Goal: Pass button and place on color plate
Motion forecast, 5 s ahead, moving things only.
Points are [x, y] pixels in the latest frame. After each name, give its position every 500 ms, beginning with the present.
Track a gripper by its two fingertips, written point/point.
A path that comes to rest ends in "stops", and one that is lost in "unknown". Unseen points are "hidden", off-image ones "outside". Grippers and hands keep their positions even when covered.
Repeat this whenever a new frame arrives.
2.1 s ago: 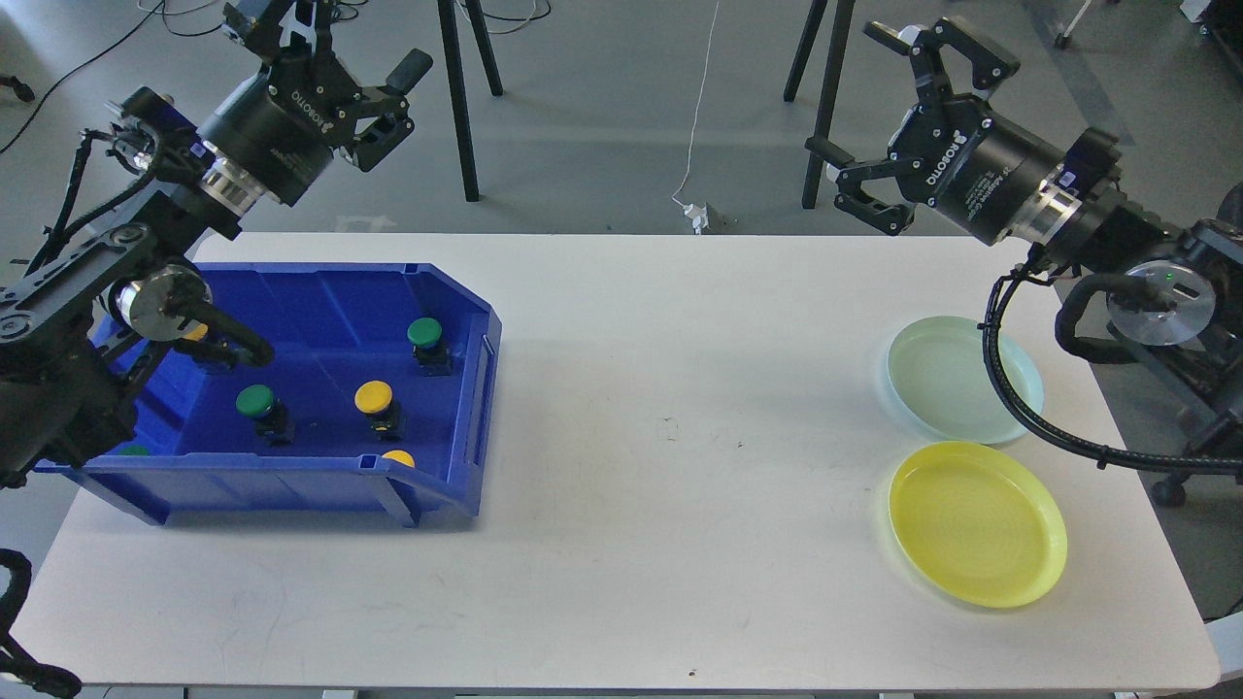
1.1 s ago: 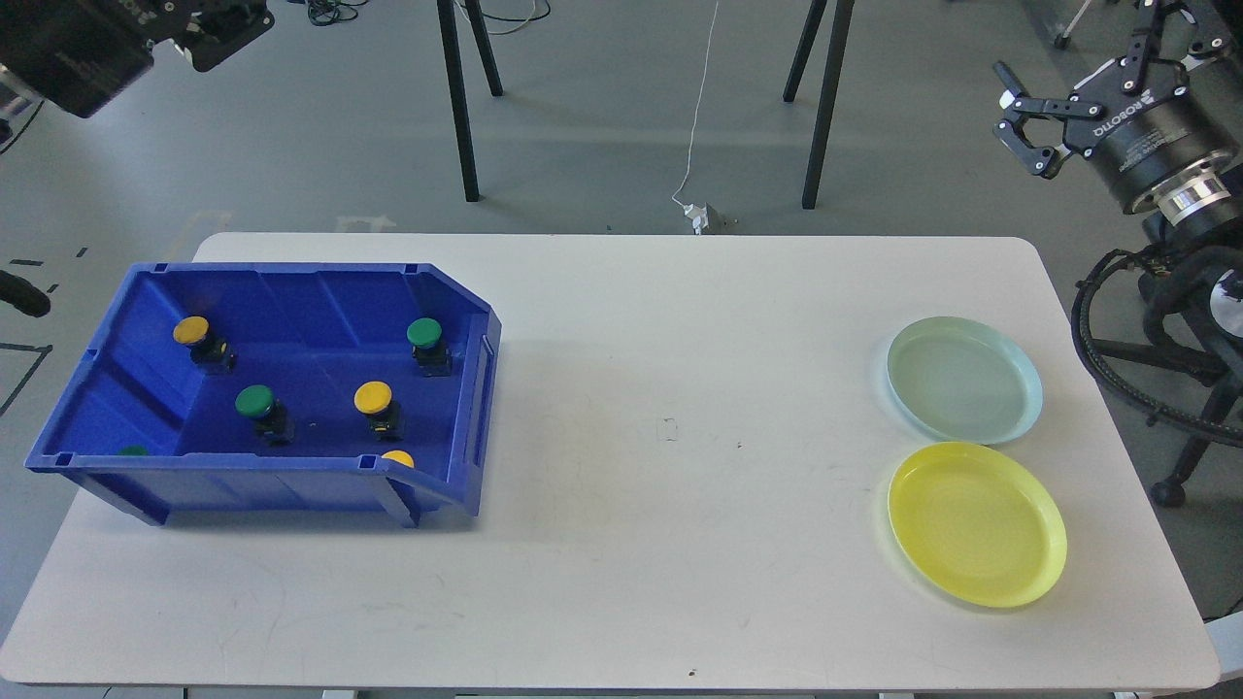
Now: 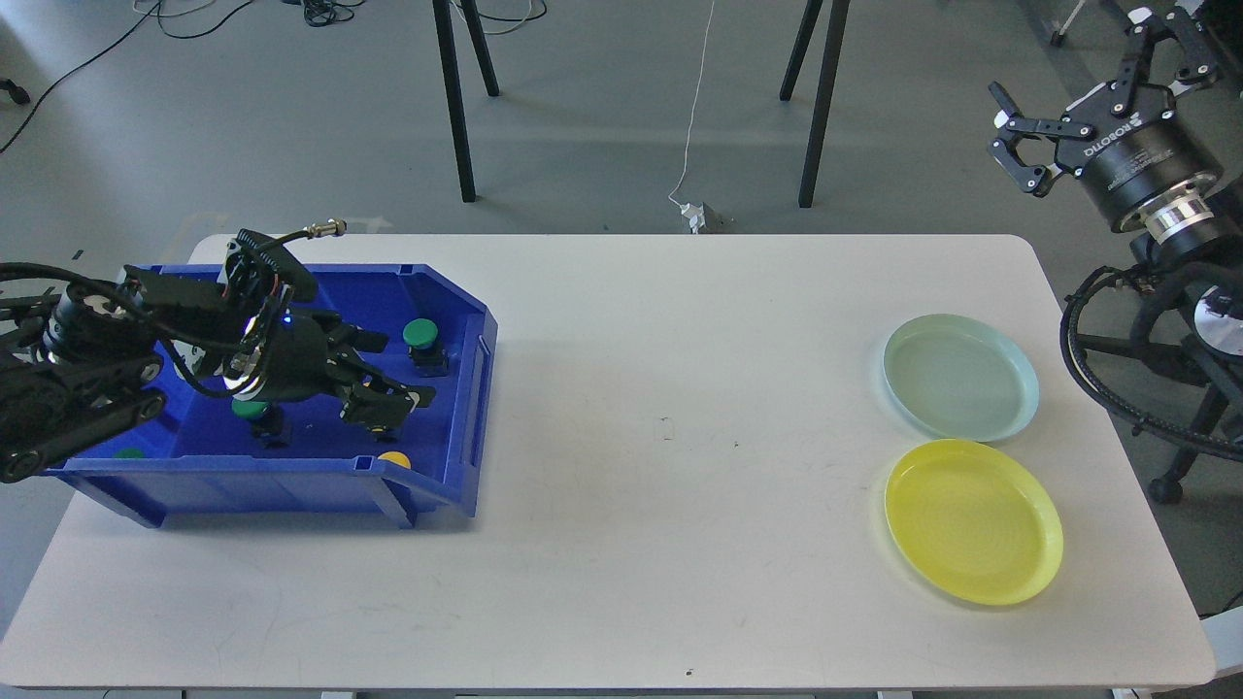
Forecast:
yellow push button: [377, 408] [377, 408] [377, 408] [383, 396] [459, 270] [618, 163] [631, 168] [630, 168] [710, 201] [923, 350] [1021, 505]
robot's left gripper: [421, 392]/[375, 344] [397, 411]/[348, 369] [381, 412]/[353, 390] [367, 395]/[367, 395] [412, 234]/[412, 234] [610, 181]/[610, 181] [608, 181]/[608, 182] [608, 178]/[606, 183] [538, 102]/[532, 159] [355, 186]/[312, 199] [246, 364]/[180, 331]
robot's right gripper: outside/[999, 77] [1110, 5]/[1007, 85] [1109, 23]/[1007, 100] [1113, 34]/[1011, 110] [983, 105]/[920, 194] [769, 133]/[729, 226] [672, 121]/[645, 201] [642, 139]/[642, 140] [729, 173]/[729, 173] [976, 385]/[975, 385] [1048, 526]/[1040, 536]

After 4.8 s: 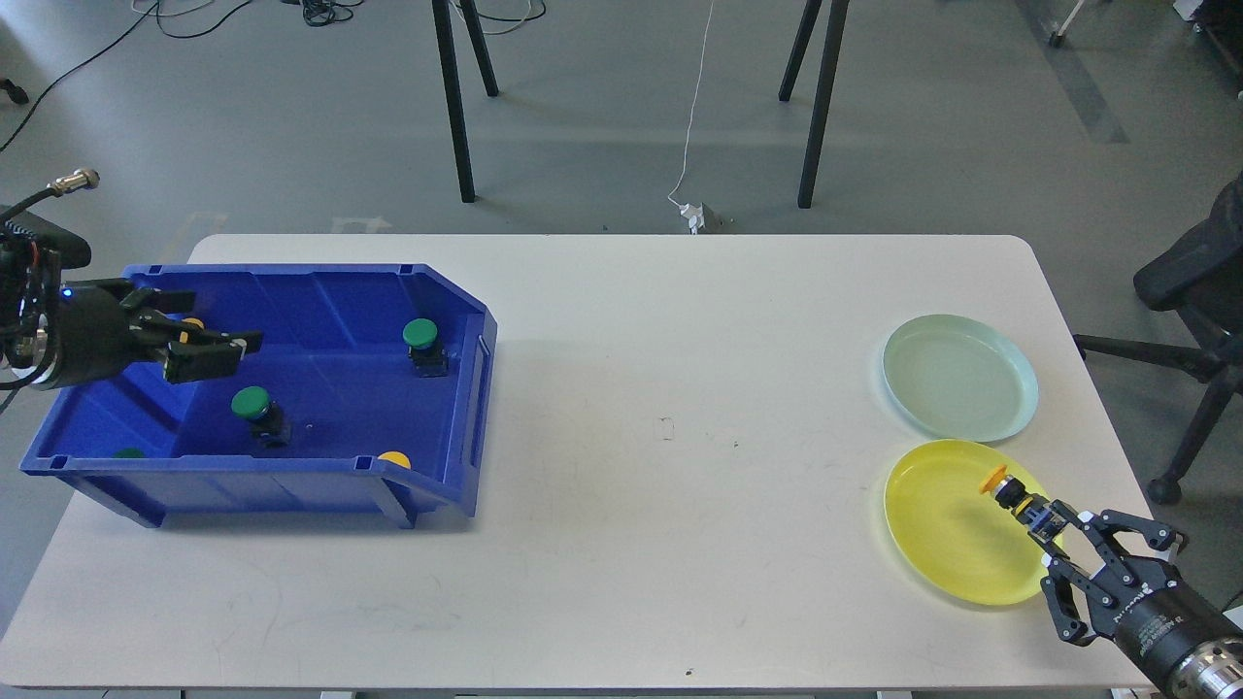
yellow push button: [1023, 505] [1014, 504] [1005, 503] stops
green push button: [260, 414] [260, 414] [260, 414] [260, 414] [270, 384] [459, 165] [549, 174] [561, 187] [561, 188] [560, 181] [566, 174]
robot's left gripper: [250, 332]/[184, 299] [283, 404]/[222, 373] [280, 414]/[217, 387] [280, 411]/[242, 395] [253, 400]/[251, 399] [427, 140]/[426, 142] [539, 167]/[538, 171] [542, 188]/[541, 191] [542, 188]/[541, 192] [542, 189]/[541, 193] [540, 158]/[532, 201]
robot's right gripper: [1046, 505]/[1043, 508] [1041, 518]/[1016, 544] [1053, 497]/[988, 557] [1053, 498]/[986, 557] [1053, 492]/[985, 551] [927, 191]/[880, 273] [651, 107]/[639, 198] [595, 120]/[587, 209] [598, 154]/[596, 177] [588, 165]/[588, 165] [587, 165]/[587, 165]

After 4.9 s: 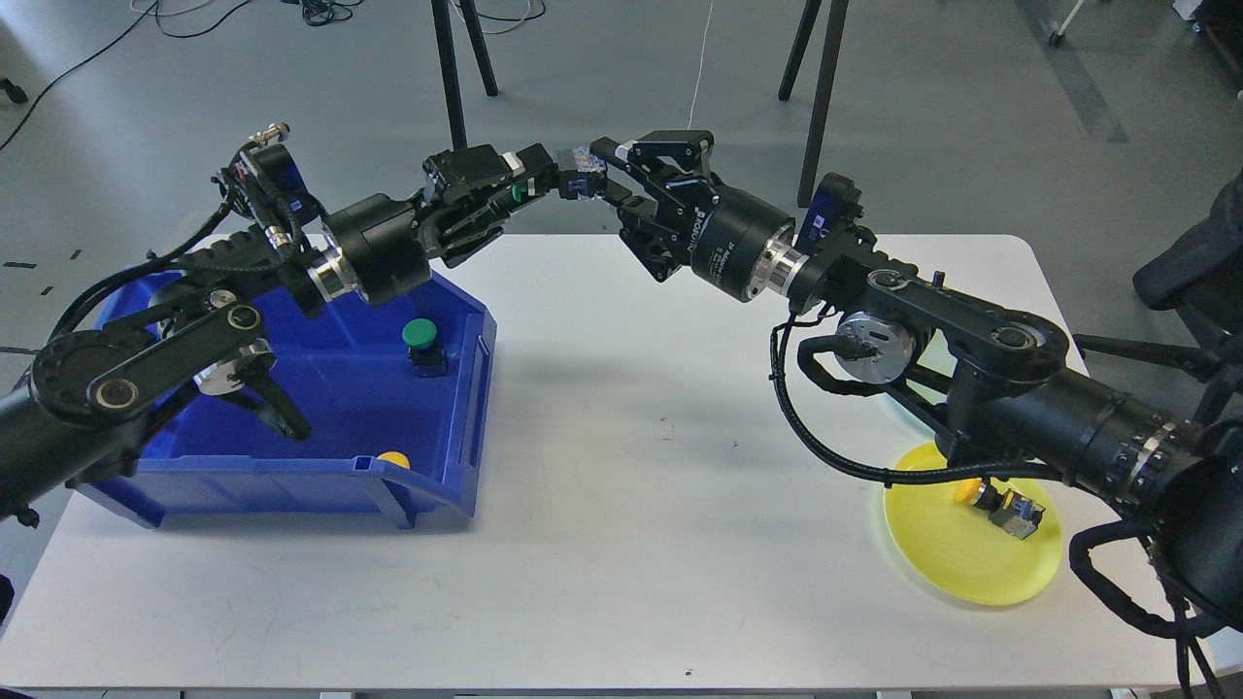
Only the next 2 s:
green push button: [559, 177] [600, 159] [978, 292] [1008, 367] [951, 403]
robot's left gripper: [541, 162]/[533, 201] [538, 154]/[531, 202] [511, 127]/[513, 185] [511, 143]/[513, 199] [481, 119]/[489, 180]
robot's right gripper: [588, 164]/[588, 165] [623, 151]/[622, 151] [1030, 260]/[1030, 261] [1068, 345]/[1066, 377] [1053, 236]/[1032, 308]

